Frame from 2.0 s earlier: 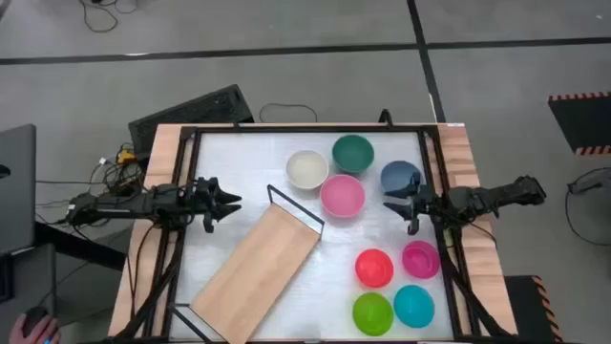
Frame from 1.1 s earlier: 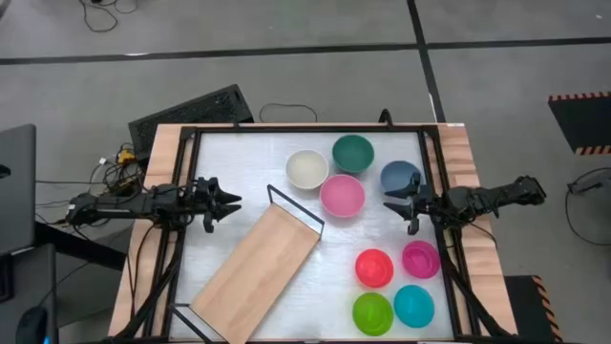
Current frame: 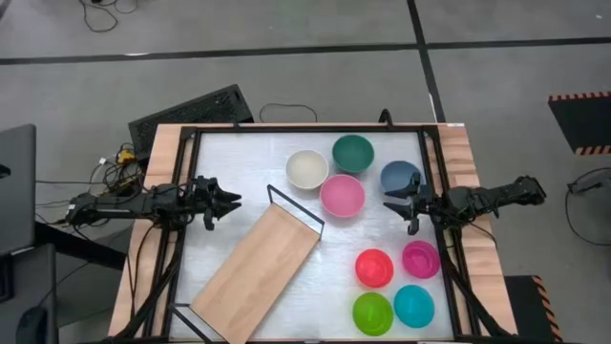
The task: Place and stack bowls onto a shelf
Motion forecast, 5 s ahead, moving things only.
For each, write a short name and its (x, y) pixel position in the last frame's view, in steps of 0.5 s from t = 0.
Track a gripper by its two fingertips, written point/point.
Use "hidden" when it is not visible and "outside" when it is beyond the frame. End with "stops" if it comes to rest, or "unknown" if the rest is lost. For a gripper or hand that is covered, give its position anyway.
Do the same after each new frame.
slate blue bowl: (400, 180) (400, 180) (400, 180) (400, 180) (400, 180) (400, 180) (400, 180) (400, 180) (400, 179) (403, 178) (379, 154)
robot's left gripper: (242, 198)/(242, 205) (219, 168)/(214, 173) (205, 121)/(204, 126) (237, 99)/(242, 108) (259, 117)/(267, 130) (255, 139)/(260, 154) (256, 145)/(263, 160) (256, 144)/(263, 158) (256, 144)/(263, 159) (255, 145)/(262, 159) (261, 150)/(267, 168)
robot's right gripper: (383, 203)/(384, 193) (383, 202)/(384, 192) (393, 184)/(391, 180) (412, 162)/(409, 158) (394, 161)/(400, 149) (399, 190)/(407, 176) (399, 202)/(407, 188) (393, 205)/(400, 192) (397, 201)/(400, 195) (395, 197)/(395, 196) (373, 177)/(374, 176)

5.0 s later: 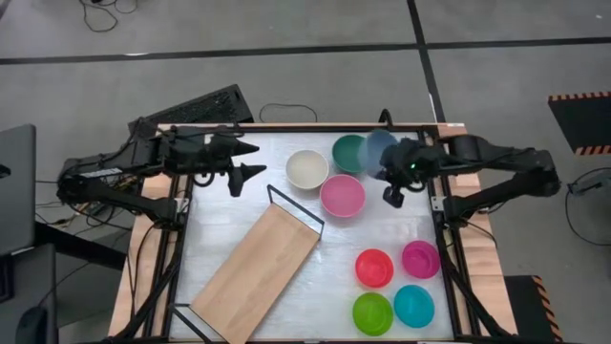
slate blue bowl: (379, 154) (331, 178) (304, 177) (286, 214) (288, 239) (284, 245) (283, 244) (278, 242) (264, 246) (244, 273) (232, 292)
robot's left gripper: (261, 150)/(267, 168) (277, 155)/(278, 179) (274, 154)/(275, 180) (270, 188)/(262, 211) (261, 233)/(246, 249) (272, 243)/(256, 257) (269, 250)/(263, 254) (266, 252)/(266, 252) (245, 255)/(245, 255) (221, 295)/(221, 295) (202, 296)/(202, 296)
robot's right gripper: (373, 177)/(374, 176) (341, 204)/(340, 204) (318, 205)/(318, 204) (304, 240)/(304, 239) (307, 265)/(307, 264) (303, 267)/(303, 266) (303, 267)/(302, 267) (298, 266)/(294, 258) (305, 272)/(297, 252) (325, 265)/(320, 244) (320, 262)/(317, 240)

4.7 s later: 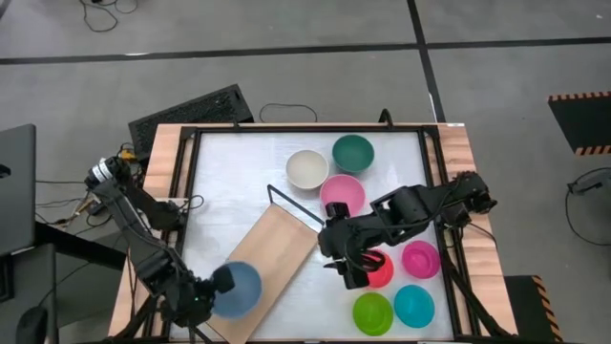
slate blue bowl: (235, 290) (230, 293) (226, 296) stops
robot's left gripper: (210, 306)/(210, 306) (201, 291)/(201, 291) (204, 290)/(204, 290) (203, 289)/(203, 289) (206, 290)/(201, 288) (220, 283)/(207, 279) (227, 257)/(213, 258) (230, 222)/(222, 237) (240, 210)/(233, 230) (243, 200)/(237, 219) (242, 200)/(237, 219)
robot's right gripper: (323, 265)/(319, 243) (315, 258)/(313, 236) (313, 253)/(312, 232) (312, 249)/(311, 228) (311, 247)/(311, 226) (318, 240)/(319, 220) (333, 212)/(337, 194) (346, 220)/(347, 202) (342, 225)/(343, 209) (346, 221)/(347, 208) (347, 212)/(347, 211)

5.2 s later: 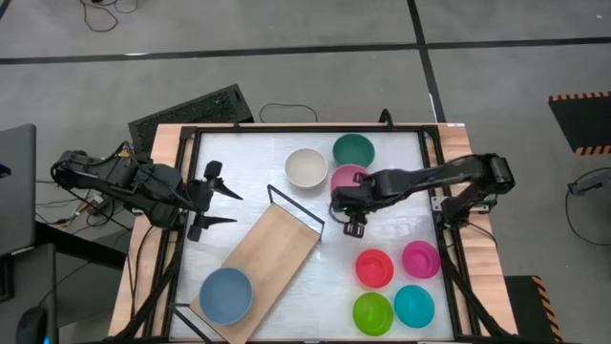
light pink bowl: (351, 185) (329, 186) (296, 245) (281, 269) (279, 275) (280, 267) (275, 248) (245, 235) (209, 279) (212, 291) (214, 293)
robot's left gripper: (242, 200)/(237, 219) (251, 199)/(245, 218) (247, 222)/(236, 241) (265, 251)/(250, 266) (260, 269)/(252, 275) (256, 279)/(256, 279) (256, 261)/(256, 261) (221, 256)/(221, 256) (179, 290)/(179, 290) (189, 279)/(189, 279) (192, 283)/(192, 283)
robot's right gripper: (348, 209)/(348, 208) (327, 210)/(327, 209) (311, 271)/(310, 270) (300, 291)/(300, 290) (300, 291)/(300, 291) (299, 290)/(297, 286) (297, 276)/(292, 260) (316, 232)/(313, 215) (315, 232)/(313, 214) (313, 228)/(312, 211) (311, 227)/(311, 210)

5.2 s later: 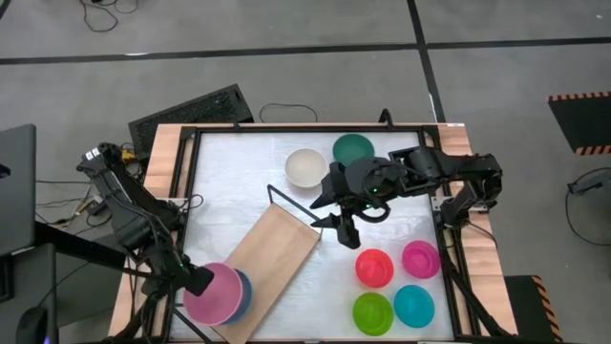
robot's left gripper: (191, 284)/(191, 284) (196, 282)/(196, 282) (199, 281)/(199, 281) (204, 282)/(198, 278) (219, 267)/(210, 264) (231, 252)/(222, 257) (226, 262)/(221, 274) (213, 284)/(208, 295) (209, 277)/(205, 287) (213, 281)/(208, 291) (213, 283)/(208, 292)

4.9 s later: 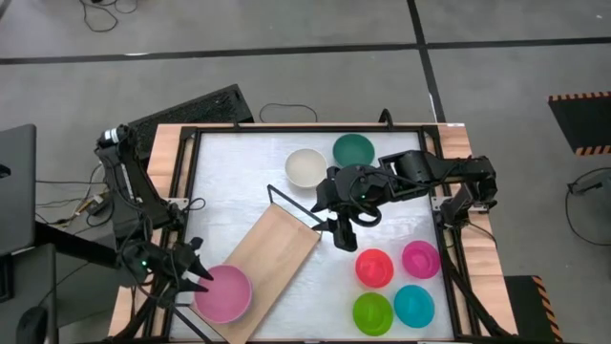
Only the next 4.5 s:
dark green bowl: (353, 153) (353, 153) (353, 153) (353, 153) (353, 153) (353, 153) (354, 152) (357, 151) (352, 153) (319, 167)
robot's left gripper: (213, 282)/(209, 291) (215, 282)/(211, 292) (217, 281)/(214, 290) (219, 283)/(216, 292) (212, 224)/(210, 233) (207, 191)/(207, 203) (211, 182)/(212, 197) (214, 176)/(215, 192) (215, 178)/(216, 194) (217, 185)/(216, 203)
robot's right gripper: (312, 229)/(312, 212) (312, 229)/(312, 212) (312, 228)/(312, 212) (310, 222)/(311, 206) (330, 162)/(338, 149) (340, 168)/(345, 156) (343, 172)/(348, 162) (348, 173)/(352, 165) (346, 168)/(347, 168) (322, 171)/(322, 170)

